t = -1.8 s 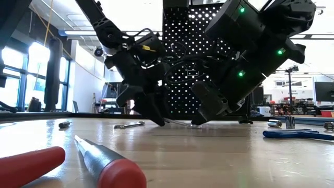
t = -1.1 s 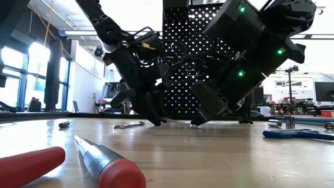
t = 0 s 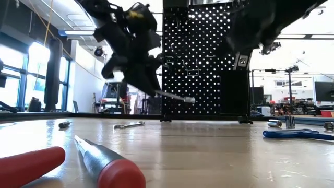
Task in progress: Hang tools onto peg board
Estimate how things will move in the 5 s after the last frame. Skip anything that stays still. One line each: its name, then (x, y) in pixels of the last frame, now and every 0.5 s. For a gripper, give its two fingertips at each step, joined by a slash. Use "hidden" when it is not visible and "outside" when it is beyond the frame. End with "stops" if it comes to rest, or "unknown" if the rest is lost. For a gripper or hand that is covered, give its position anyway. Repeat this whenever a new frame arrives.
large silver combination wrench: (170, 95) (183, 67) (177, 103) (175, 118) (175, 118) (175, 118) (174, 119) (177, 122) (186, 124) (187, 127) (183, 127)
robot's left gripper: (159, 93)/(154, 94) (163, 39)/(163, 39) (152, 43)/(152, 43) (154, 72)/(154, 72) (165, 109)/(168, 112) (168, 114)/(174, 116) (165, 117)/(172, 119) (161, 127)/(163, 128) (169, 137)/(169, 137) (164, 134)/(164, 133) (164, 129)/(164, 129)
robot's right gripper: (214, 57)/(215, 58) (243, 12)/(249, 22) (244, 9)/(249, 20) (223, 49)/(230, 55) (204, 76)/(213, 80) (205, 77)/(214, 79) (210, 73)/(218, 76) (212, 69)/(221, 72) (216, 78)/(223, 80) (223, 99)/(227, 98) (222, 100)/(226, 98)

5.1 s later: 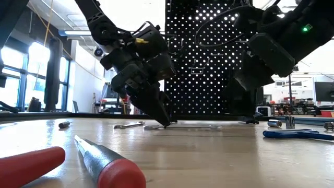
large silver combination wrench: (182, 126) (183, 126) (183, 126) (183, 126) (183, 126) (183, 126) (183, 126) (182, 128) (177, 126) (176, 125) (176, 105)
robot's left gripper: (165, 127)/(165, 127) (168, 113)/(168, 113) (168, 109)/(168, 109) (154, 94)/(154, 94) (153, 130)/(153, 130) (157, 127)/(149, 133) (141, 110)/(134, 118) (158, 106)/(152, 111) (168, 134)/(157, 136) (164, 136)/(163, 137) (165, 117)/(165, 117)
robot's right gripper: (222, 100)/(226, 98) (222, 100)/(226, 99) (223, 101)/(226, 99) (229, 102)/(231, 100) (213, 123)/(218, 118) (194, 126)/(199, 120) (195, 143)/(199, 141) (198, 147)/(199, 147) (185, 132)/(185, 132) (186, 132)/(186, 132) (199, 94)/(200, 93)

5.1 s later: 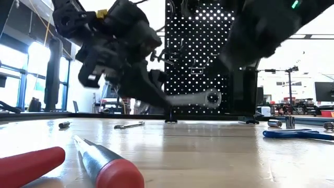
large silver combination wrench: (175, 100) (180, 29) (176, 7) (175, 2) hidden hidden hidden (240, 119) (270, 126) (270, 124) (270, 122)
robot's left gripper: (168, 104)/(168, 104) (177, 32)/(177, 32) (173, 11)/(173, 11) (170, 4)/(170, 5) outside outside outside (165, 16)/(166, 23) (167, 47)/(165, 52) (171, 80)/(168, 86) (172, 81)/(169, 88)
robot's right gripper: (205, 78)/(206, 78) (226, 16)/(231, 24) (191, 3)/(197, 12) outside/(186, 8) outside/(176, 6) outside outside outside (239, 68)/(240, 69) (270, 116)/(279, 115) (275, 136)/(284, 136)

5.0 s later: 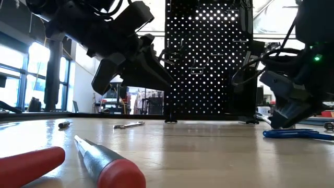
large silver combination wrench: (270, 122) (281, 127) (281, 127) (281, 127) (281, 127) (258, 128) (258, 128) (257, 129) (255, 129) (252, 129) (250, 129)
large chrome socket: (291, 123) (313, 124) stops
robot's left gripper: (172, 81)/(169, 88) (175, 80)/(173, 85) (176, 79)/(174, 84) (177, 79)/(174, 84) (177, 79)/(175, 83) (177, 79)/(175, 84) (175, 82)/(173, 86) (175, 83)/(172, 88) (172, 87)/(169, 92) (172, 88)/(169, 92) (180, 80)/(178, 83)
robot's right gripper: (275, 136)/(284, 136) (254, 106)/(256, 107) (273, 107)/(273, 107) (282, 115)/(275, 112) (285, 134)/(277, 130) (244, 125)/(240, 123) (252, 126)/(246, 124) (250, 127)/(244, 125) (230, 136)/(225, 134) (212, 112)/(210, 111) (263, 126)/(260, 123)

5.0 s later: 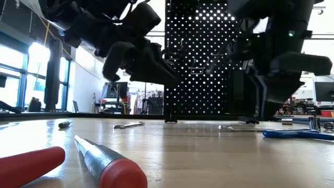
large silver combination wrench: (250, 129) (248, 129) (228, 128) (228, 128) (228, 128) (228, 126) (230, 123) (236, 124) stops
robot's left gripper: (180, 80)/(178, 83) (179, 82)/(177, 85) (177, 87)/(174, 90) (183, 110)/(182, 112) (200, 113)/(200, 115) (197, 117)/(197, 118) (199, 134)/(198, 135) (197, 138)/(197, 139) stops
robot's right gripper: (263, 126)/(260, 123) (259, 138)/(258, 136) (221, 128)/(221, 127) (231, 118)/(230, 117) (267, 119)/(267, 117) (279, 116)/(279, 113) (282, 113)/(283, 110) (272, 112)/(272, 106) (251, 123)/(245, 117) (249, 128)/(242, 126) (256, 139)/(253, 138)

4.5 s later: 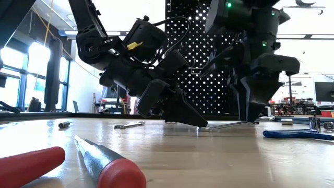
large silver combination wrench: (236, 124) (239, 124) (242, 125) (244, 117) (242, 104) (226, 73) (218, 44) (213, 33) (207, 29) (204, 28) (203, 22)
robot's left gripper: (196, 139)/(196, 139) (197, 137)/(197, 138) (199, 132)/(199, 133) (196, 101)/(195, 102) (172, 78)/(172, 78) (150, 58)/(149, 58) (158, 25)/(158, 23) (172, 10)/(172, 8) (183, 13)/(184, 11) (184, 20)/(185, 18) (187, 16)/(191, 5)
robot's right gripper: (249, 128)/(242, 126) (256, 139)/(253, 138) (257, 138)/(255, 137) (256, 128)/(255, 127) (253, 120)/(253, 119) (231, 80)/(232, 80) (217, 53)/(219, 53) (215, 49)/(216, 49) (208, 47)/(209, 46) (207, 40)/(209, 40) (202, 34)/(203, 34)

